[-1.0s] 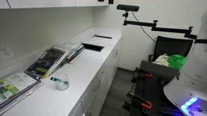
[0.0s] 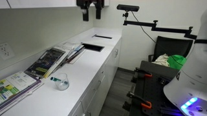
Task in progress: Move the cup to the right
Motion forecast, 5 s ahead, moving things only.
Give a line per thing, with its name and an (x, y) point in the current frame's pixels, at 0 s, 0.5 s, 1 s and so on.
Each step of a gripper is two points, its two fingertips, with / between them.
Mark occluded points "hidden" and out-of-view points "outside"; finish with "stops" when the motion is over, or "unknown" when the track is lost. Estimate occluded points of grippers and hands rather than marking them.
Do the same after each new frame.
clear plastic cup: (62, 82) (62, 82) (62, 82) (62, 82) (60, 82) (58, 82) (55, 82) (54, 82) (52, 82) (54, 79) (63, 73)
green marker: (59, 81) (59, 81) (59, 81) (59, 81) (57, 81) (55, 81) (53, 81) (52, 81) (50, 80) (51, 78) (61, 72)
gripper: (97, 19)/(86, 20) (84, 52)/(72, 58) (76, 63)/(62, 69) (75, 64)/(61, 69) (80, 70)/(68, 76) (74, 71)/(61, 76) (68, 69)/(55, 74) (64, 74)/(54, 79) (60, 78)/(57, 79) (60, 77)/(59, 77) (69, 70)/(68, 71)

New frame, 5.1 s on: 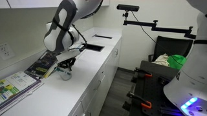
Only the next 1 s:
clear plastic cup: (65, 72) (76, 71) (78, 72)
green marker: (63, 71) (74, 69) (76, 69)
gripper: (71, 70)/(70, 70) (81, 69)/(81, 69) (85, 68)/(81, 69)

